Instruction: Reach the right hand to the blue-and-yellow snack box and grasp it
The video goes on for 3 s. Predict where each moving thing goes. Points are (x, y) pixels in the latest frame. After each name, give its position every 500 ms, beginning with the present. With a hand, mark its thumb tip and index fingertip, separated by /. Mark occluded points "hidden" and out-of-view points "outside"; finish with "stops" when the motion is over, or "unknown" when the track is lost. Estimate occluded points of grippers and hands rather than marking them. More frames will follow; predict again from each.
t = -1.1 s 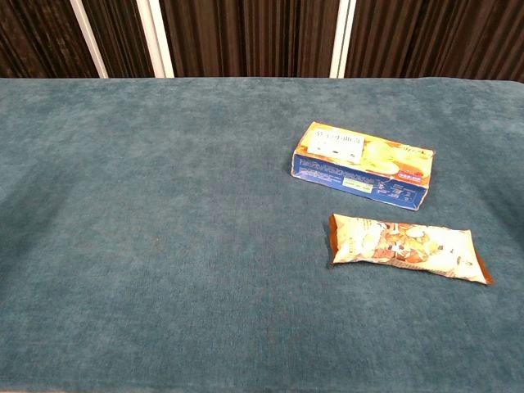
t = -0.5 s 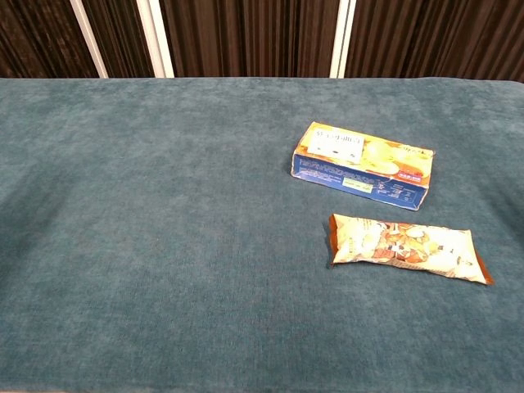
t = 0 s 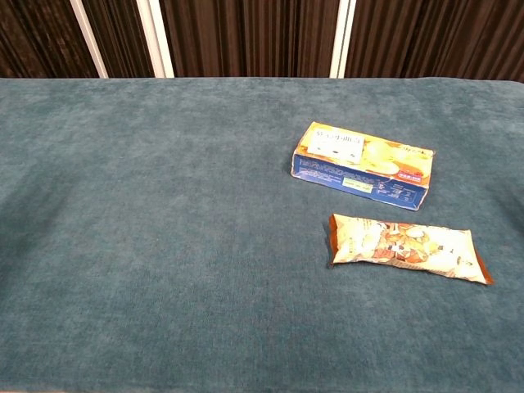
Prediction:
right robot hand: outside outside outside (414, 180)/(404, 120) (384, 182)/(390, 124) (369, 186)/(375, 127) (353, 184)/(365, 131)

